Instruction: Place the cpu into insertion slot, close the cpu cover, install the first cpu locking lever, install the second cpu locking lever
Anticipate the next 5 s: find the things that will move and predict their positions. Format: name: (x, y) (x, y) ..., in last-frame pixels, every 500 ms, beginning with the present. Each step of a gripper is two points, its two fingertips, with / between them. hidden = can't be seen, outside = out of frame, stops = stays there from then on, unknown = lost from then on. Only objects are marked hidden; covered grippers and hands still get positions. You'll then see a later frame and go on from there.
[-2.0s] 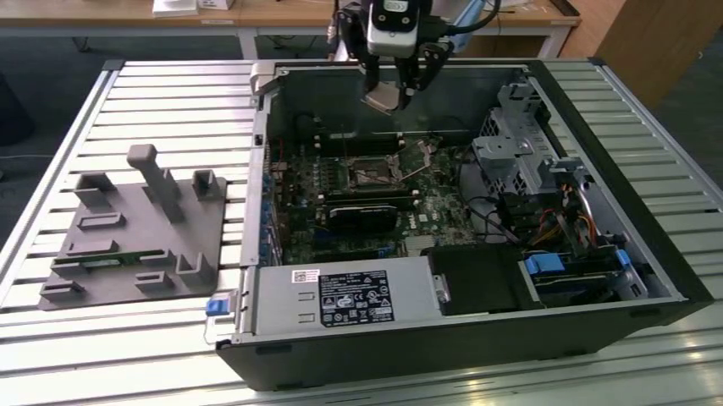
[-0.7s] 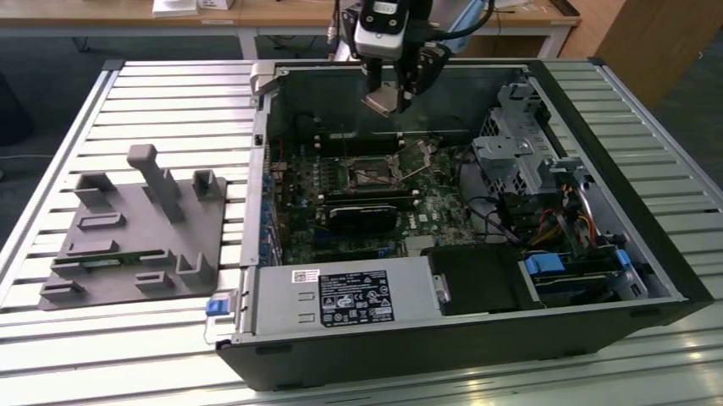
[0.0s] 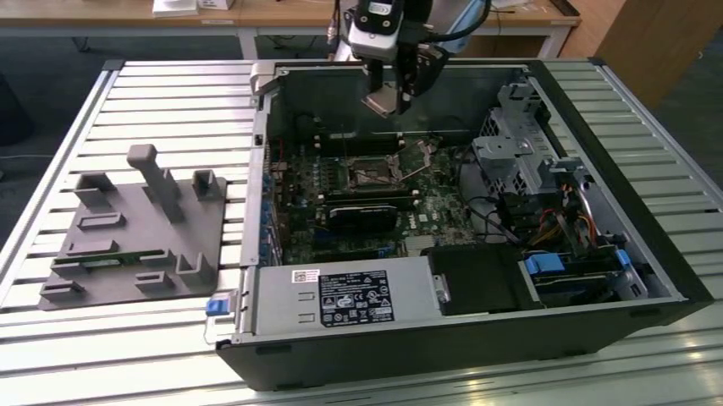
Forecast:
gripper: (400, 118)/(376, 101) (400, 119)/(377, 101) (399, 120)/(378, 102) (398, 121)/(378, 102) (397, 122)/(378, 103) (396, 123)/(379, 103) (395, 124)/(379, 104) (394, 126)/(380, 106) (394, 127)/(380, 107) (392, 130)/(381, 108) (391, 134)/(382, 112)

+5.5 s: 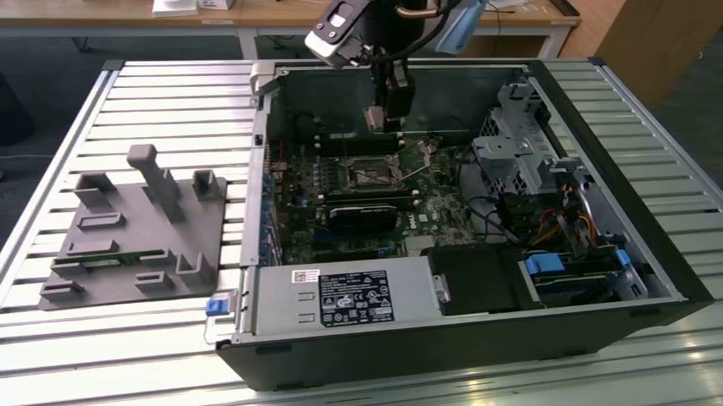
silver square CPU: (381, 117) (380, 121) (379, 124) (379, 126) (378, 129) (376, 131) (375, 134) (374, 136) (374, 140) (374, 143) (374, 147)
gripper: (390, 138)/(383, 116) (390, 142)/(383, 120) (390, 145)/(383, 123) (389, 147)/(383, 125) (388, 149)/(383, 128) (386, 149)/(381, 128) (385, 152)/(380, 131) (384, 155)/(379, 135) (383, 159)/(378, 139) (383, 163)/(378, 143) (382, 166)/(377, 146)

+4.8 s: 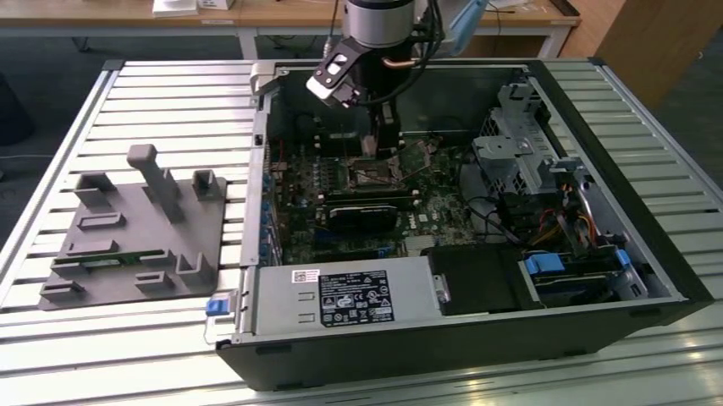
gripper: (382, 164)/(378, 145) (382, 167)/(377, 148) (381, 169)/(377, 150) (381, 172)/(377, 153) (381, 173)/(376, 154) stops

